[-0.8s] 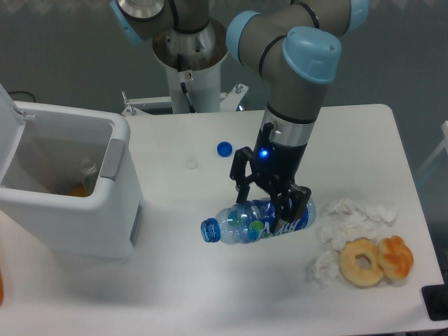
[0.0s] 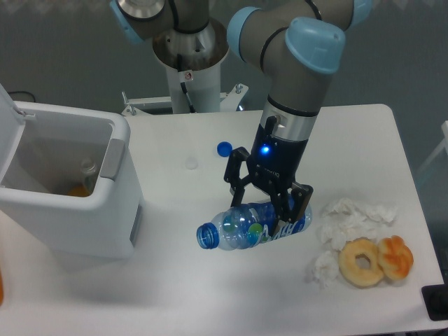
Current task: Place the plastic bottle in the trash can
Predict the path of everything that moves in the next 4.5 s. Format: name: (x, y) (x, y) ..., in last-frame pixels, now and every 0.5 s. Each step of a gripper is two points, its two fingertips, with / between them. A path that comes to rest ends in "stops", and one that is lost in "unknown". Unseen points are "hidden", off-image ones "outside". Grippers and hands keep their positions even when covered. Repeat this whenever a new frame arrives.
blue plastic bottle: (255, 226) (242, 228) (195, 195) (132, 163) (77, 136) (54, 133) (41, 136) (42, 166) hidden hidden
gripper: (273, 232)/(238, 208) (261, 236)/(222, 214) (219, 203)/(176, 181) (141, 164)/(100, 138) (96, 145)/(58, 117) (72, 146)/(34, 116) (60, 146)/(20, 115) (55, 163)/(17, 130) (48, 157)/(10, 124) (108, 169)/(62, 135)

